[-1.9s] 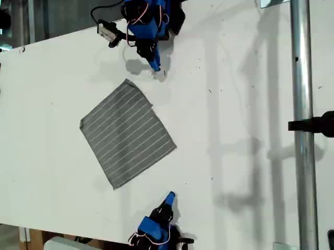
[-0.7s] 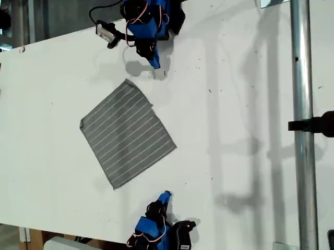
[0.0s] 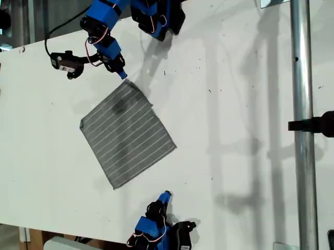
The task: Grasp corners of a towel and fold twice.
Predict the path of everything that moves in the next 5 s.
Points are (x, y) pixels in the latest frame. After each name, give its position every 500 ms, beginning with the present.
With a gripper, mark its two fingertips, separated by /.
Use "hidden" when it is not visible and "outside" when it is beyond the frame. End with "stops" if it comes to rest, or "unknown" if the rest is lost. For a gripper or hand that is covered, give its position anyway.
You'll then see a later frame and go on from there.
robot's left gripper: (168, 191)/(168, 191) (168, 191)/(168, 191) (168, 191)/(168, 191) (168, 191)/(168, 191) (167, 190)/(167, 190) (153, 188)/(153, 188) (144, 164)/(144, 164) (145, 143)/(141, 151) (154, 143)/(146, 155) (161, 142)/(155, 153) (163, 146)/(163, 147)
robot's right gripper: (121, 73)/(121, 73) (106, 76)/(113, 86) (118, 79)/(125, 91) (124, 79)/(130, 91) (125, 82)/(126, 83) stops

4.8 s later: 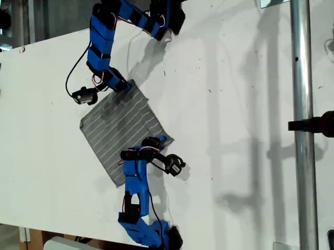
gray striped towel: (125, 133) (137, 131) (149, 130) (157, 129) (158, 130) (150, 131) (130, 132) (123, 138) (130, 136) stops
robot's left gripper: (163, 144)/(160, 151) (164, 147)/(164, 147) (172, 156)/(172, 156) (195, 169)/(195, 169) (196, 170)/(196, 171) (166, 169)/(166, 170) (131, 168)/(131, 169) (120, 176)/(120, 176) (138, 173)/(138, 173) (143, 171)/(143, 174) (139, 180)/(137, 190)
robot's right gripper: (126, 83)/(126, 83) (127, 82)/(127, 83) (138, 85)/(138, 85) (178, 80)/(178, 80) (174, 79)/(174, 79) (144, 89)/(144, 89) (103, 97)/(103, 97) (98, 99)/(98, 100) (117, 98)/(117, 98) (126, 100)/(126, 100) (123, 94)/(126, 102)

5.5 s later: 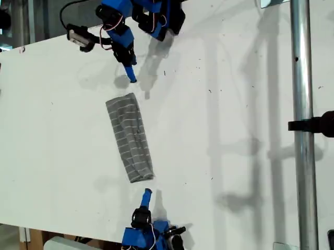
gray striped towel: (130, 136) (130, 136) (131, 137) (131, 138) (136, 125) (148, 92) (149, 100) (148, 109) (140, 117) (134, 123) (137, 126)
robot's left gripper: (148, 188)/(148, 189) (161, 186)/(161, 186) (162, 187)/(162, 187) (163, 187)/(163, 187) (163, 188)/(163, 188) stops
robot's right gripper: (134, 63)/(132, 77) (141, 64)/(138, 79) (124, 81)/(121, 95) (124, 103)/(124, 115) (132, 91)/(132, 91) (139, 55)/(139, 56) (139, 97)/(139, 97) (142, 116)/(143, 121) (111, 116)/(110, 120) (126, 123)/(127, 129) (122, 133)/(133, 151)

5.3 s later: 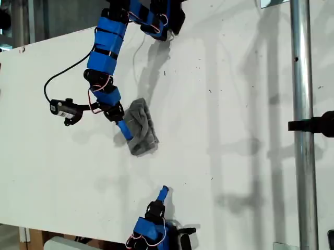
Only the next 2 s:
robot's right gripper: (116, 122)/(125, 141) (139, 77)/(137, 100) (154, 68)/(150, 83) (159, 63)/(158, 64) (159, 62)/(158, 64)

